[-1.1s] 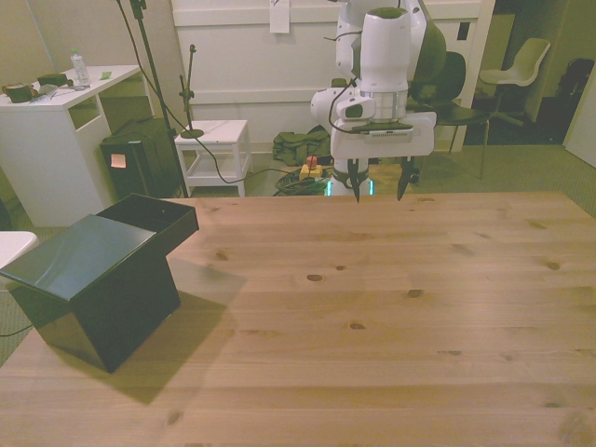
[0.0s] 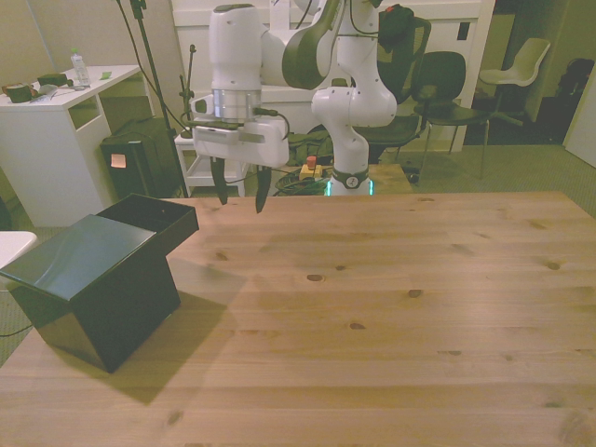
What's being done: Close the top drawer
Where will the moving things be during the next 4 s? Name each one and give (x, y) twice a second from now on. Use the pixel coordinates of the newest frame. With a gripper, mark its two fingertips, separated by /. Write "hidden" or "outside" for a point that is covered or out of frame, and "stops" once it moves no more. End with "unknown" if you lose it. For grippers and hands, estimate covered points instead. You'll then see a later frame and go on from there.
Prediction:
black top drawer: (131, 234) (131, 234) (131, 234) (131, 234) (128, 236) (118, 243) (102, 254) (92, 261) (89, 263)
gripper: (233, 202)/(266, 209) (210, 216)/(243, 226) (212, 216)/(233, 223) (200, 210)/(210, 214) (189, 212)/(189, 212) (175, 219)/(175, 219) (158, 227)/(158, 227) (144, 231)/(144, 231) (159, 230)/(159, 230)

